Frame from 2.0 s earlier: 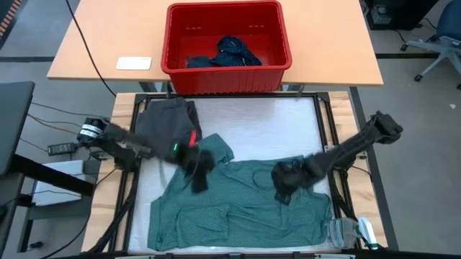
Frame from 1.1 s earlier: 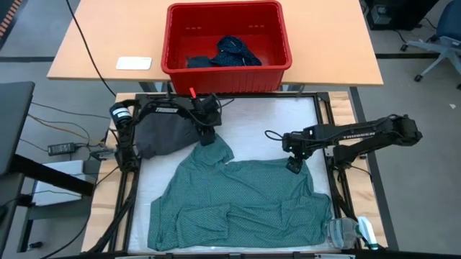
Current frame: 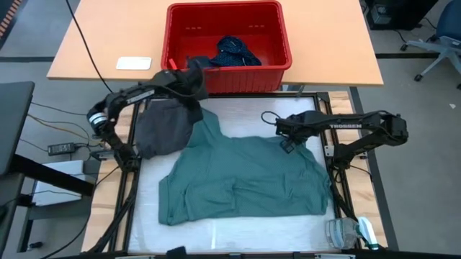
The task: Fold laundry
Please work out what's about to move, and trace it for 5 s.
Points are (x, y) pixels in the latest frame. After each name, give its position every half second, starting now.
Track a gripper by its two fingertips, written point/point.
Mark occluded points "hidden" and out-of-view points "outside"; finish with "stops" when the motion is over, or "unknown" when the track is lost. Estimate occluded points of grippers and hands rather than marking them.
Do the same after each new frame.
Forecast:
green patterned shirt: (241, 175) (241, 184) (243, 191) stops
robot's left gripper: (199, 111)/(199, 111) (199, 152)/(199, 152) (199, 177)/(199, 177) (194, 192)/(194, 193) (192, 195)/(194, 199) (192, 189)/(194, 195) (200, 184)/(201, 190) (190, 172)/(192, 178) (190, 165)/(192, 171) (188, 184)/(190, 193) (187, 184)/(193, 195)
robot's right gripper: (297, 138)/(297, 138) (308, 163)/(308, 163) (313, 182)/(313, 181) (308, 192)/(310, 190) (309, 201)/(314, 196) (268, 189)/(271, 181) (220, 173)/(221, 165) (208, 177)/(209, 172) (215, 173)/(215, 173) (225, 185)/(225, 185) (230, 192)/(230, 192)

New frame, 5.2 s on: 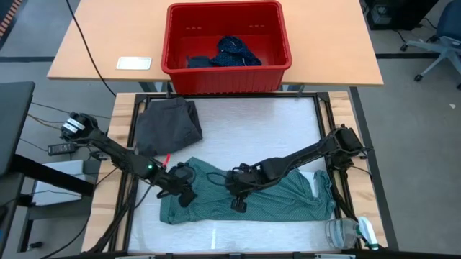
green patterned shirt: (245, 194) (245, 194) (245, 195) (245, 195) (245, 195) (246, 196) (246, 196) (246, 196) (246, 196) (253, 197) (264, 189)
robot's left gripper: (192, 187)/(197, 196) (197, 194)/(197, 195) (194, 214)/(194, 214) (191, 216)/(191, 216) (192, 226)/(192, 226) (201, 226)/(201, 226) (190, 194)/(190, 194) (194, 172)/(194, 172) (186, 187)/(191, 191) (194, 193)/(199, 197) (227, 170)/(229, 173)
robot's right gripper: (232, 193)/(232, 193) (232, 192)/(232, 192) (239, 199)/(239, 199) (239, 205)/(239, 205) (242, 205)/(242, 205) (243, 202)/(243, 202) (237, 185)/(237, 185) (240, 182)/(240, 182) (240, 173)/(245, 166) (270, 182)/(274, 174) (284, 214)/(290, 208)

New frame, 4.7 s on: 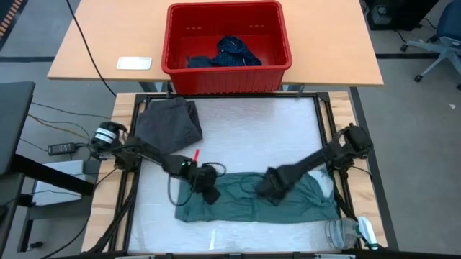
green patterned shirt: (257, 197) (269, 183) (260, 169) (259, 166) (257, 167) (252, 171) (247, 175) (244, 177) (248, 181) (253, 186) (254, 186)
robot's left gripper: (209, 191)/(213, 195) (238, 151)/(239, 155) (234, 110)/(236, 113) (236, 157)/(236, 161) (232, 189)/(232, 193) (225, 196)/(226, 200) (230, 228)/(231, 232) (234, 230)/(236, 235) (233, 239)/(235, 243) (234, 235)/(236, 239) (230, 200)/(232, 204)
robot's right gripper: (282, 193)/(288, 186) (281, 217)/(288, 212) (258, 174)/(267, 173) (287, 177)/(295, 173) (289, 221)/(296, 220) (272, 241)/(275, 237) (276, 219)/(274, 212) (280, 219)/(280, 217) outside outside (261, 216)/(264, 210)

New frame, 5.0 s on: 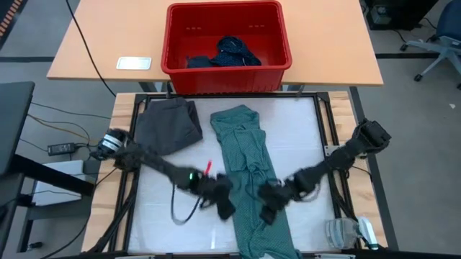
green patterned shirt: (254, 186) (254, 186) (255, 184) (255, 182) (254, 182) (254, 182) (252, 179) stops
robot's left gripper: (230, 200)/(232, 204) (226, 139)/(229, 142) (221, 134)/(223, 136) (227, 129)/(229, 132) (227, 124)/(229, 126) (218, 121)/(220, 124) (215, 117)/(217, 120) (220, 104)/(221, 105) (245, 158)/(246, 160) (247, 218)/(249, 226) (242, 236)/(243, 246)
robot's right gripper: (261, 216)/(264, 210) (251, 156)/(255, 151) (252, 151)/(256, 148) (258, 175)/(261, 170) (270, 168)/(274, 163) (274, 178)/(278, 174) (269, 176)/(274, 172) (270, 186)/(275, 181) (269, 212)/(270, 205) (278, 235)/(277, 226) (278, 242)/(278, 241)

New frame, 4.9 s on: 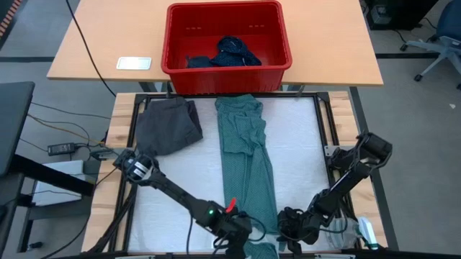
green patterned shirt: (248, 177) (253, 182) stops
robot's left gripper: (242, 234)/(244, 244) (239, 254)/outside (238, 245)/(239, 254) (249, 166)/(249, 173) (249, 129)/(248, 135) (242, 118)/(242, 124) (241, 120)/(240, 125) (241, 125)/(240, 131) (236, 127)/(236, 131) (232, 142)/(231, 147) (240, 209)/(235, 220)
robot's right gripper: (277, 241)/(277, 237) (291, 251)/(290, 249) outside/(301, 258) (269, 188)/(275, 181) (263, 159)/(271, 155) (260, 153)/(261, 153) (253, 177)/(254, 174) (251, 179)/(257, 173) (259, 178)/(265, 172) (274, 202)/(274, 192) (296, 235)/(287, 224)

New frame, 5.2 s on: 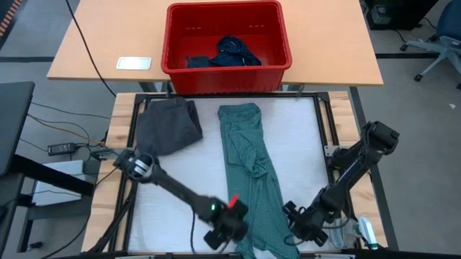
green patterned shirt: (256, 184) (256, 184) (254, 186) (252, 184) (247, 173) (240, 155) (236, 146) (236, 146) (237, 148) (244, 160) (248, 167)
robot's left gripper: (238, 223)/(230, 233) (250, 228)/(244, 236) (243, 239)/(242, 240) (246, 234)/(246, 234) (236, 194)/(236, 194) (222, 159)/(223, 159) (224, 136)/(226, 141) (219, 129)/(220, 134) (233, 157)/(235, 161) (253, 180)/(255, 184) (236, 171)/(238, 176)
robot's right gripper: (299, 237)/(290, 227) (294, 240)/(284, 232) (283, 233)/(281, 231) (283, 233)/(282, 233) (269, 195)/(269, 195) (254, 159)/(254, 159) (250, 144)/(254, 141) (256, 149)/(260, 145) (264, 169)/(267, 164) (281, 200)/(281, 194) (284, 217)/(281, 209)

